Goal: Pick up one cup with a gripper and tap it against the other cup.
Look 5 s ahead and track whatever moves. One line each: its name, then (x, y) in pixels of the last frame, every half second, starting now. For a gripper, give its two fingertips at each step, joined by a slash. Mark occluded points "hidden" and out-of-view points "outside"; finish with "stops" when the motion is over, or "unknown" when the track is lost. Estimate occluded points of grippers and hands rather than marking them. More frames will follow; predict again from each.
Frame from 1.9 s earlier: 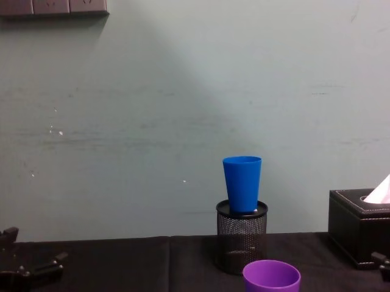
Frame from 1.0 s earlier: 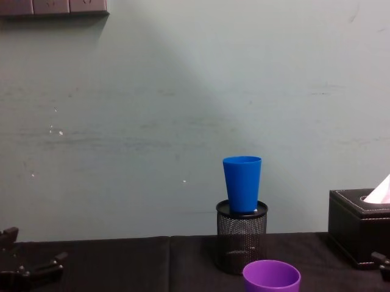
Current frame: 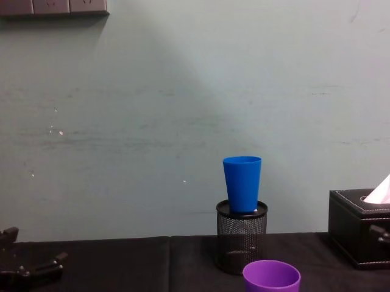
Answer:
purple plastic cup: (272, 290) (272, 290) (272, 290) (272, 290) (272, 289) (271, 288) (268, 289) (268, 289) (269, 288) (269, 285) (269, 255)
robot's right gripper: (373, 232)/outside (349, 280)/(385, 249) outside/(342, 278) outside/(304, 278) outside/(287, 271) (243, 290)/(280, 266) (239, 289)/(275, 265) outside/(276, 269) (241, 291)/(273, 270) (243, 284)/(269, 266) (242, 244)/(267, 226)

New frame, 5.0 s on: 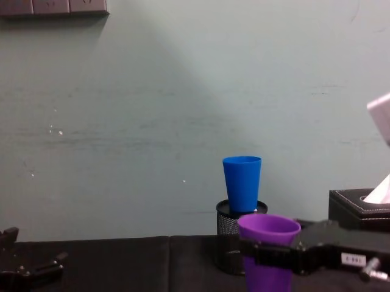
purple plastic cup: (269, 255) (267, 213) (266, 197) (265, 191) (266, 190) (266, 190) (266, 190) (266, 190) (266, 191) (265, 194) (263, 197)
robot's right gripper: (242, 244)/(267, 226) (240, 196)/(264, 180) (239, 178)/(263, 164) (239, 177)/(263, 164) (239, 177)/(263, 163) (239, 177)/(263, 163) (239, 177)/(263, 163) (239, 177)/(263, 163) (239, 177)/(263, 163) (239, 177)/(263, 163) (239, 191)/(263, 177)

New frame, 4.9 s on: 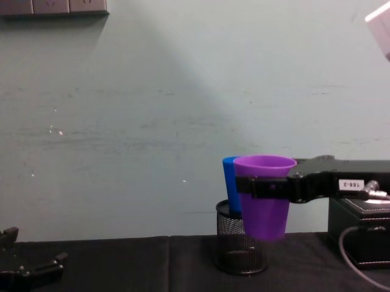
purple plastic cup: (264, 196) (256, 197) (250, 196) (247, 192) (245, 187) (244, 182) stops
robot's right gripper: (238, 185)/(262, 171) (234, 194)/(258, 182) (228, 183)/(252, 173) (224, 182)/(247, 173) (225, 176)/(247, 167) (225, 171)/(247, 163) stops

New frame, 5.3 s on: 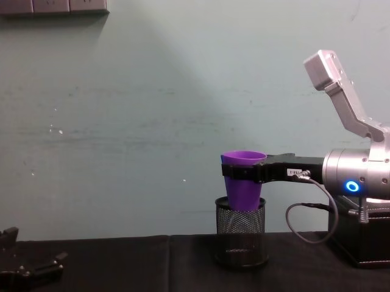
purple plastic cup: (244, 180) (244, 180) (244, 180) (244, 180) (243, 180) (240, 180) (251, 199) (264, 236) (277, 277) (276, 282) (275, 286)
robot's right gripper: (224, 169)/(246, 161) (224, 169)/(246, 161) (224, 169)/(246, 161) (224, 169)/(246, 161) (224, 169)/(246, 161) (219, 168)/(241, 159) (227, 186)/(248, 173) (249, 240)/(268, 221) (254, 272)/(273, 252) (252, 285)/(271, 264) (252, 287)/(270, 266)

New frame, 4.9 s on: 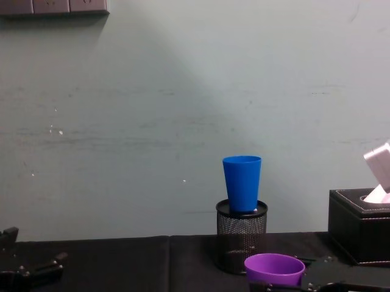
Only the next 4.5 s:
robot's right gripper: (252, 287)/(270, 266) (251, 289)/(273, 264) (250, 286)/(275, 257) (263, 224)/(295, 205) (308, 210)/(350, 201) (326, 227)/(370, 217) stops

